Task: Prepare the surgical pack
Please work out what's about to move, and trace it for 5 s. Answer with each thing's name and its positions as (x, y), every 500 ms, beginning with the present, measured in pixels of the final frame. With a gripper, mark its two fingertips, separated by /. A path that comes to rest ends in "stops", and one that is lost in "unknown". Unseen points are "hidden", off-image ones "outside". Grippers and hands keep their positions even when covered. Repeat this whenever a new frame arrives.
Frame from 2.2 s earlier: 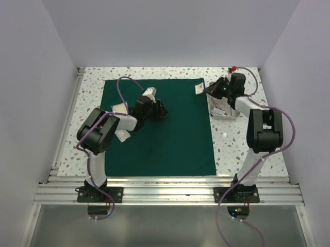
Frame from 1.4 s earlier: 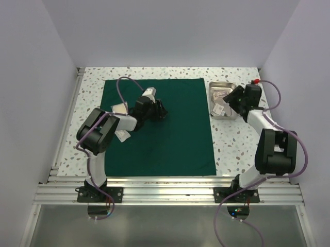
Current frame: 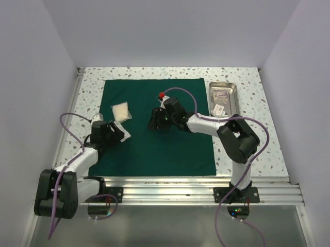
long white packet: (121, 132) (124, 129) (145, 125) (148, 123) (149, 121) (167, 110) (201, 97) (223, 95) (217, 101) stops
cream gauze pouch: (121, 112) (123, 111) (133, 108) stops
robot's left gripper: (113, 140)/(123, 134) (123, 132)/(123, 132) (146, 130)/(146, 130) (145, 128)/(145, 128) (146, 125)/(146, 125) (140, 127)/(147, 127) (133, 125)/(143, 124) (133, 125)/(142, 124) (123, 124)/(137, 121) (116, 118)/(128, 111) (125, 115)/(127, 113)
robot's right gripper: (148, 127)/(155, 126) (147, 125)/(154, 125) (158, 116)/(165, 118) (151, 128)/(158, 128) (151, 124)/(155, 125) (160, 119)/(160, 119) (219, 97)/(219, 97) (222, 100)/(222, 100) (216, 95)/(227, 99) (168, 102)/(177, 104) (151, 106)/(158, 108)

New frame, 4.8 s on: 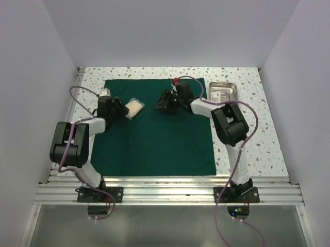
cream gauze pouch: (133, 108) (136, 107) (139, 107) (161, 96) (201, 88) (222, 97) (226, 104) (225, 106) (224, 108) stops
robot's left gripper: (121, 114)/(128, 110) (131, 113)/(131, 113) (135, 114)/(135, 114) (129, 115)/(135, 113) (128, 113)/(134, 111) (129, 114)/(135, 111) (130, 115)/(135, 112) (130, 115)/(136, 112) (131, 115)/(137, 113) stops
robot's right gripper: (155, 108)/(162, 111) (147, 107)/(155, 110) (139, 107)/(143, 109) (154, 101)/(154, 101) (215, 83)/(216, 83) (225, 99)/(225, 100) (228, 101)/(230, 104) (227, 97)/(232, 104) (227, 99)/(228, 101) (222, 105)/(223, 107) (235, 78)/(243, 82)

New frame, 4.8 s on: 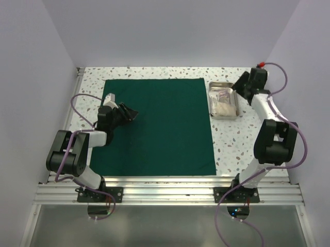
long white packet: (214, 101) (214, 101) (214, 101) (212, 101) (213, 100) (200, 109) (180, 122) (168, 132) (164, 135) stops
cream gauze pouch: (225, 109) (225, 109) (225, 109) (223, 109) (222, 110) (207, 121) (186, 136) (175, 146) (171, 149) stops
steel tray: (224, 100) (224, 100) (224, 100) (222, 102) (223, 103) (210, 112) (189, 127) (179, 135) (176, 138) stops
clear packet with purple print: (221, 98) (221, 98) (221, 98) (222, 98) (225, 98) (213, 108) (194, 122) (183, 131) (180, 134) stops
robot's left gripper: (132, 115)/(137, 112) (135, 115)/(141, 113) (139, 116)/(145, 114) (141, 117)/(147, 115) (145, 118)/(151, 116) (145, 117)/(151, 115) (144, 117)/(150, 115) (143, 117)/(149, 115) (142, 116)/(148, 114) (137, 110)/(144, 108) (112, 123)/(124, 116)
robot's right gripper: (233, 87)/(239, 91) (231, 92)/(241, 94) (231, 99)/(238, 101) (234, 102)/(234, 102) (236, 111)/(236, 111) (225, 112)/(225, 113) (200, 134)/(200, 134) (189, 143)/(190, 144) (187, 132)/(197, 137) (200, 89)/(212, 93) (197, 89)/(208, 92)

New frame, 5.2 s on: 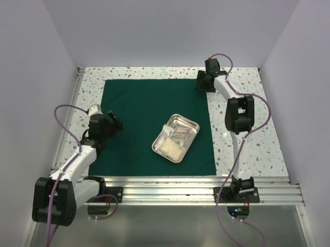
long white packet: (164, 135) (164, 135) (169, 133) (182, 127) (182, 123) (179, 120) (171, 119) (165, 121) (164, 121) (163, 119) (165, 115)
cream gauze pouch: (171, 149) (171, 149) (174, 146) (183, 141) (180, 137) (175, 133) (166, 131) (160, 133) (159, 133) (156, 130) (158, 126)
steel tray: (176, 138) (176, 138) (180, 136) (192, 133) (191, 130) (186, 128) (179, 127) (172, 129) (171, 129) (168, 127) (170, 124)
clear packet with purple print: (180, 134) (180, 134) (184, 132) (197, 131) (197, 130) (192, 128) (185, 128) (178, 130) (177, 130) (176, 129) (177, 127)
green surgical drape: (154, 128) (154, 128) (160, 125) (178, 119) (181, 116) (179, 114) (174, 115) (172, 115) stops
robot's left gripper: (109, 130)/(122, 123) (107, 131)/(119, 124) (106, 130)/(119, 123) (109, 130)/(121, 124) (114, 127)/(122, 122) (117, 112)/(117, 112) (107, 102)/(107, 102) (100, 108)/(108, 102) (118, 105)/(127, 100) (122, 116)/(130, 112) (124, 115)/(132, 112)
robot's right gripper: (197, 89)/(207, 91) (198, 92)/(201, 93) (205, 92)/(205, 92) (240, 102)/(240, 102) (237, 101)/(237, 101) (235, 103)/(235, 103) (227, 116)/(227, 116) (230, 109)/(236, 113) (189, 115)/(197, 115) (190, 122)/(190, 122) (191, 120)/(191, 120)

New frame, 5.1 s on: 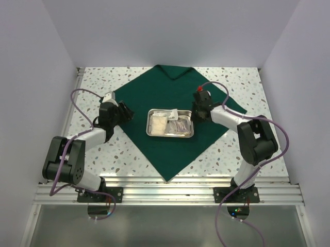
robot's left gripper: (125, 116)/(133, 113) (127, 116)/(135, 113) (128, 116)/(136, 113) (128, 116)/(136, 114) (128, 115)/(136, 113) (128, 116)/(136, 113) (128, 116)/(136, 113) (132, 115)/(141, 113) (151, 118)/(157, 120) (160, 119)/(165, 122) (164, 120)/(164, 120)
robot's right gripper: (192, 120)/(193, 120) (192, 116)/(201, 118) (190, 118)/(201, 117) (166, 172)/(173, 163) (164, 182)/(170, 170) (165, 181)/(170, 171) (168, 175)/(168, 175) (165, 156)/(165, 156) (168, 127)/(168, 127) (170, 122)/(170, 122) (167, 120)/(172, 117)

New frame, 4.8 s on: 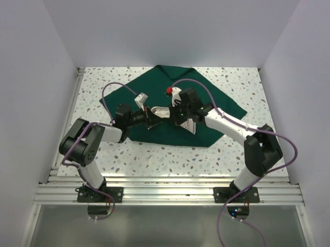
robot's left gripper: (164, 120)/(164, 120) (164, 121)/(164, 121) (163, 121)/(163, 121) (163, 121)/(163, 121) (152, 113)/(157, 114) (143, 115)/(150, 115) (147, 112)/(151, 112) (150, 110)/(150, 110) (151, 110)/(151, 110) (151, 110)/(151, 110) (147, 112)/(152, 112)
robot's right gripper: (170, 121)/(170, 121) (166, 116)/(174, 112) (167, 116)/(173, 113) (169, 114)/(169, 114) (170, 104)/(170, 104) (173, 102)/(173, 102) (173, 102)/(173, 102) (172, 100)/(172, 100) (172, 101)/(172, 101) (172, 103)/(172, 103) (172, 105)/(172, 105)

